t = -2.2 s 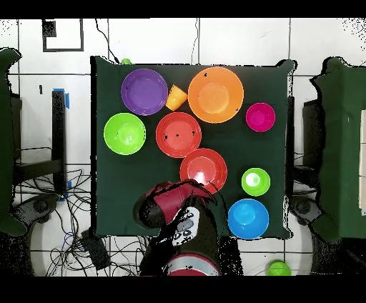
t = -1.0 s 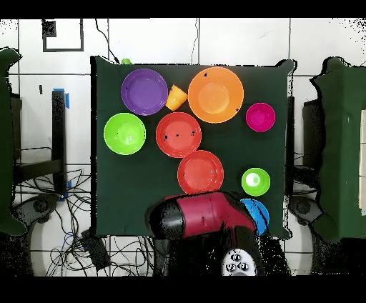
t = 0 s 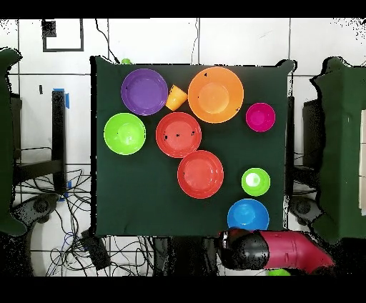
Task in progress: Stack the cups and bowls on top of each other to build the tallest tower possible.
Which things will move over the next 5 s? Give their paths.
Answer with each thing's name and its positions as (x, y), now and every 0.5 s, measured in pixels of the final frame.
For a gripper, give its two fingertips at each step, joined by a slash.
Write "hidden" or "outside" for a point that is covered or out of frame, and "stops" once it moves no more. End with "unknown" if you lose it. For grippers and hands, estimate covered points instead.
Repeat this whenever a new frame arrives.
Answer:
blue bowl: (248, 219) (248, 219) (248, 219) (248, 219) (248, 219) (248, 219) (248, 219) (248, 216) (248, 209) (241, 196) (244, 195)
small green bowl: (256, 182) (256, 182) (256, 182) (256, 182) (256, 182) (256, 182) (256, 182) (256, 180) (256, 176) (258, 169) (260, 166)
gripper: (228, 235)/(239, 236) (214, 245)/(224, 242) (213, 260)/(223, 256) (226, 267)/(234, 262) (222, 257)/(230, 252) (217, 251)/(225, 246) (216, 247)/(224, 242) (228, 248)/(237, 244) (241, 238)/(250, 233) (244, 221)/(254, 216) (246, 214)/(256, 210)

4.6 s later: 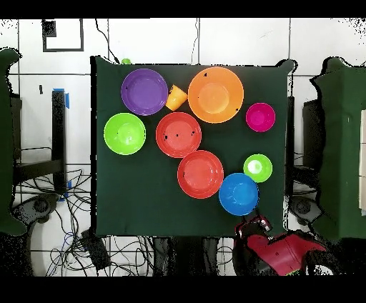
blue bowl: (239, 194) (245, 195) stops
gripper: (244, 218)/(254, 213) (247, 216)/(258, 213) (248, 224)/(258, 221) (244, 223)/(255, 220) (235, 215)/(246, 213) (219, 211)/(229, 208) (206, 213)/(216, 208) (205, 214)/(214, 208) (212, 217)/(221, 211) (212, 215)/(222, 209) (214, 209)/(221, 202)

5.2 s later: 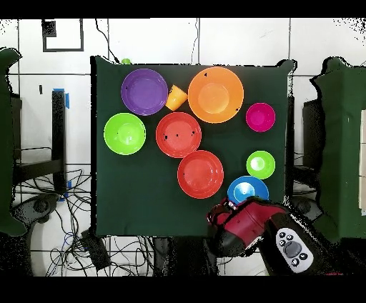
blue bowl: (248, 196) (251, 200) (252, 204) (253, 205) (253, 205) (251, 205) (246, 213) (250, 223) (253, 222) (259, 220) (259, 221)
gripper: (216, 206)/(224, 200) (219, 202)/(228, 195) (223, 200)/(232, 195) (231, 201)/(241, 197) (230, 204)/(240, 200) (227, 215)/(236, 212) (224, 225)/(234, 222) (228, 230)/(233, 228) (230, 229)/(233, 227) (241, 229)/(241, 229) (240, 234)/(240, 234)

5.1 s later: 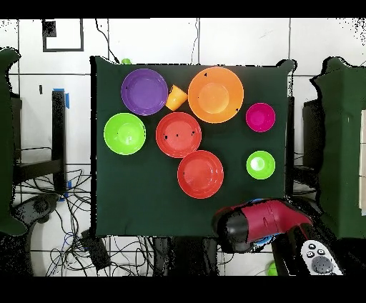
blue bowl: (259, 221) (246, 216) (229, 207) (226, 204) (223, 199) (216, 192) (214, 188) (212, 180) (205, 175) (202, 177) (201, 180)
gripper: (240, 235)/(240, 235) (233, 226)/(233, 226) (216, 217)/(216, 217) (216, 215)/(216, 215) (214, 211)/(214, 211) (207, 203)/(207, 203) (202, 198)/(202, 198) (197, 191)/(197, 191) (186, 186)/(186, 186) (183, 190)/(183, 190) (186, 199)/(186, 199)

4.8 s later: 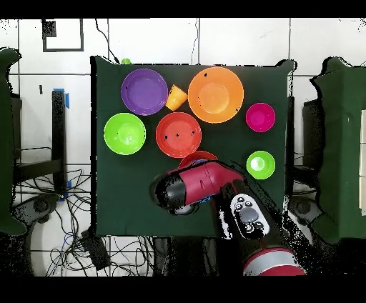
gripper: (185, 197)/(185, 197) (183, 204)/(193, 201) (184, 205)/(195, 202) (187, 205)/(198, 203) (202, 212)/(214, 211) (204, 210)/(208, 209) (203, 210)/(203, 210) (214, 194)/(214, 194) (220, 191)/(220, 191) (216, 188)/(216, 188) (210, 187)/(210, 187)

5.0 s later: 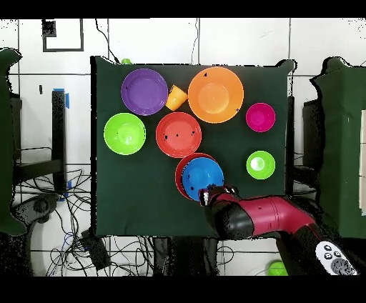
blue bowl: (202, 179) (202, 179) (202, 180) (197, 190) (193, 198) (191, 208) (192, 210) (196, 203) (195, 193) (193, 184) (186, 182)
red bowl: (198, 177) (198, 177) (198, 178) (195, 185) (192, 192) (189, 203) (189, 205) (191, 201) (189, 195) (189, 190) (187, 189)
blue bowl: hidden hidden hidden (195, 183) (194, 185) (187, 193) (184, 195) (184, 195) (182, 195) hidden hidden
gripper: (211, 187)/(211, 187) (202, 185)/(202, 185) (195, 191)/(195, 191) (192, 201)/(192, 201) (194, 208)/(194, 208) (196, 207)/(196, 207) (198, 201)/(198, 201) (198, 191)/(198, 191) (185, 195)/(185, 195) (169, 208)/(169, 208) (159, 205)/(159, 205)

